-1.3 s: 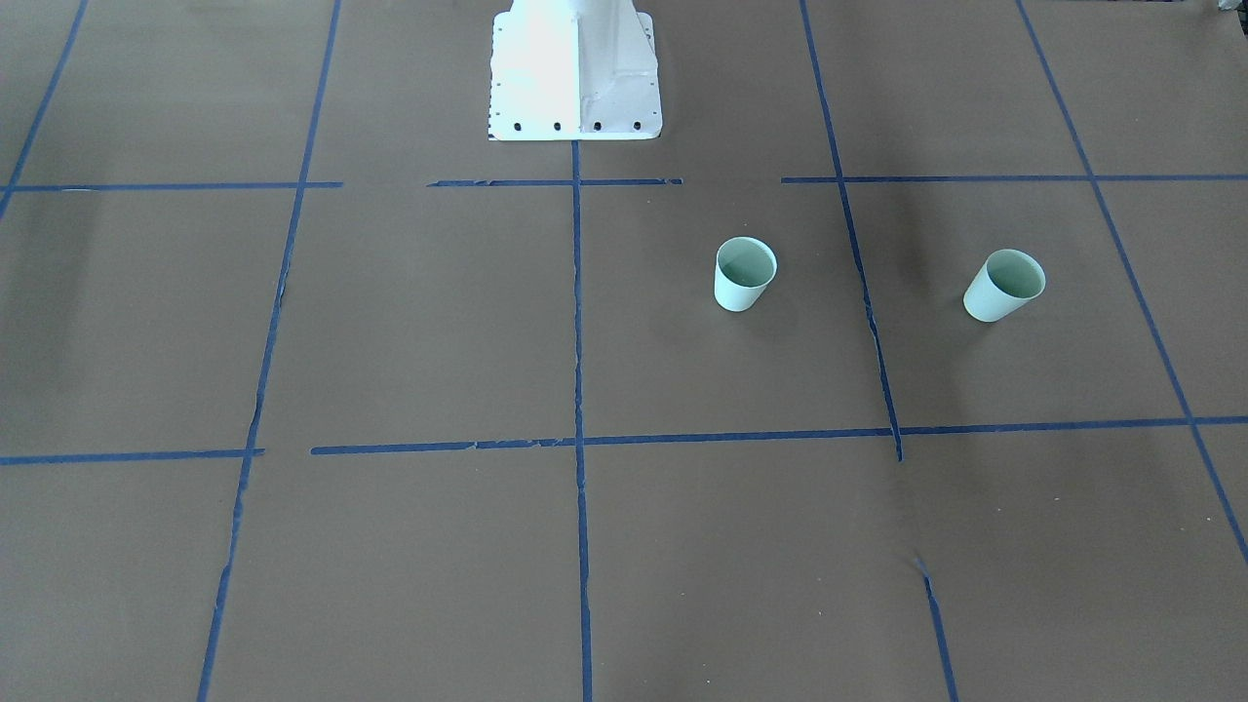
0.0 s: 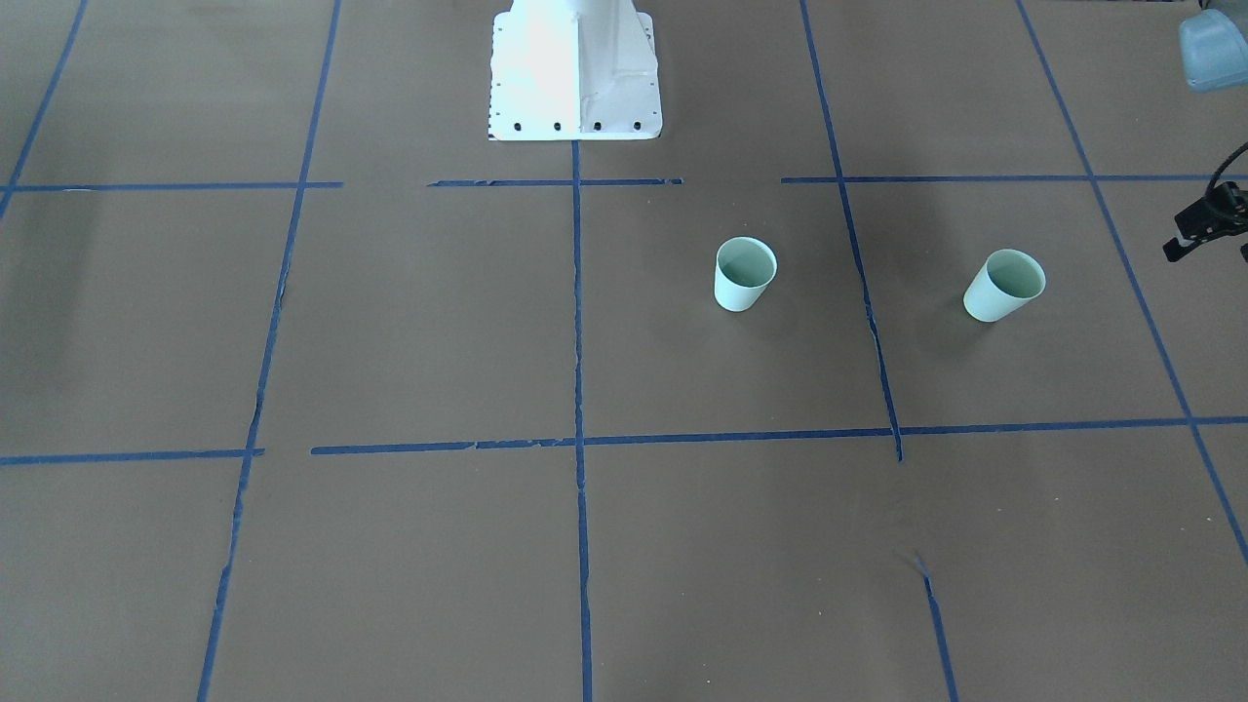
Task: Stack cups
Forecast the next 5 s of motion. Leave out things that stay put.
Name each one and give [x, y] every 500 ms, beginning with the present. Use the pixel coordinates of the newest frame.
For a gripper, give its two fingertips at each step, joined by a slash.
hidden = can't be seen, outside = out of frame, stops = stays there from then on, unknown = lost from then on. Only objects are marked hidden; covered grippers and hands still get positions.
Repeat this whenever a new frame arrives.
mint green cup: [1004, 285] [1004, 285] [1004, 285] [1004, 285] [1004, 285] [1000, 273] [987, 259] [888, 235] [789, 212] [777, 228] [769, 245]
robot's left gripper: [1242, 261]/[1171, 258] [1146, 272]/[1082, 272] [1093, 283]/[1034, 284] [1066, 279]/[1008, 279] [1043, 280]/[1002, 281] [1020, 281]/[1018, 281] [1021, 242]/[1019, 242] [932, 225]/[930, 226] [808, 207]/[806, 207] [789, 230]/[787, 230] [790, 239]/[788, 239]

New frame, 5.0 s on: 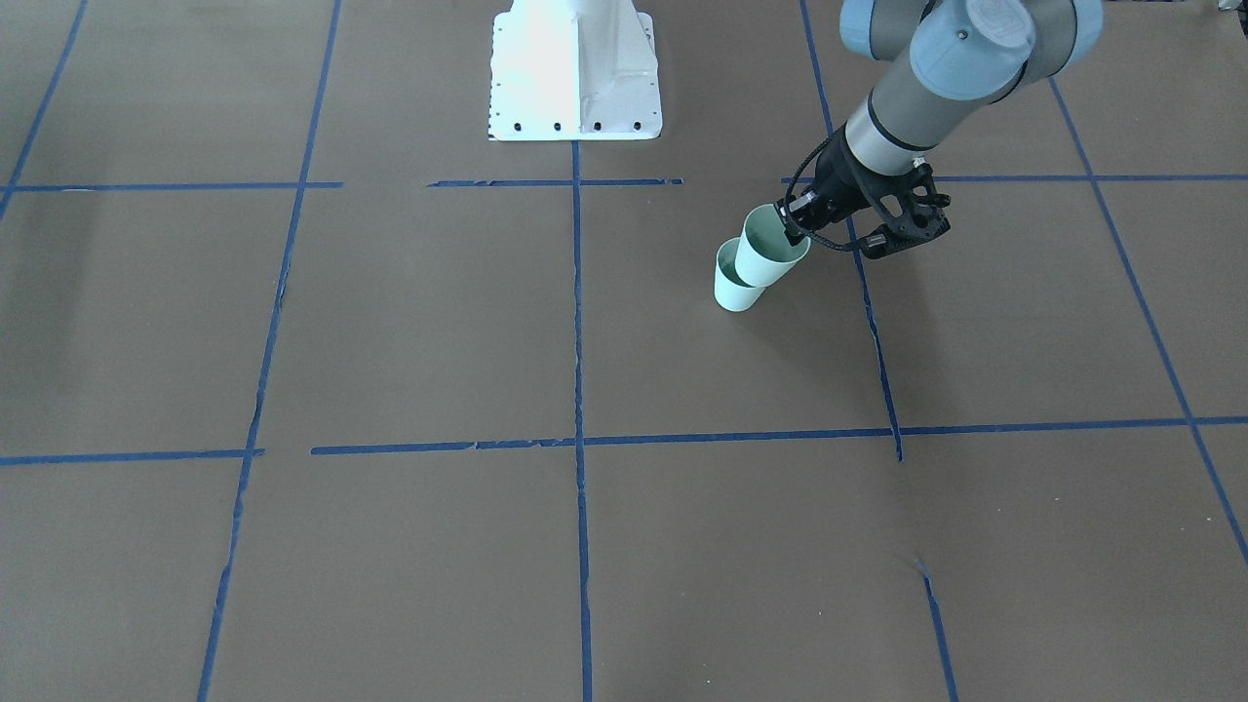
mint green cup: [770, 246] [759, 241] [752, 252] [747, 265] stops
robot's left gripper: [791, 239]/[788, 239] [779, 235]/[777, 235] [787, 230]/[764, 236] [836, 226]/[774, 240] [961, 261]/[892, 268] [1193, 298]/[1114, 297] outside outside outside stops

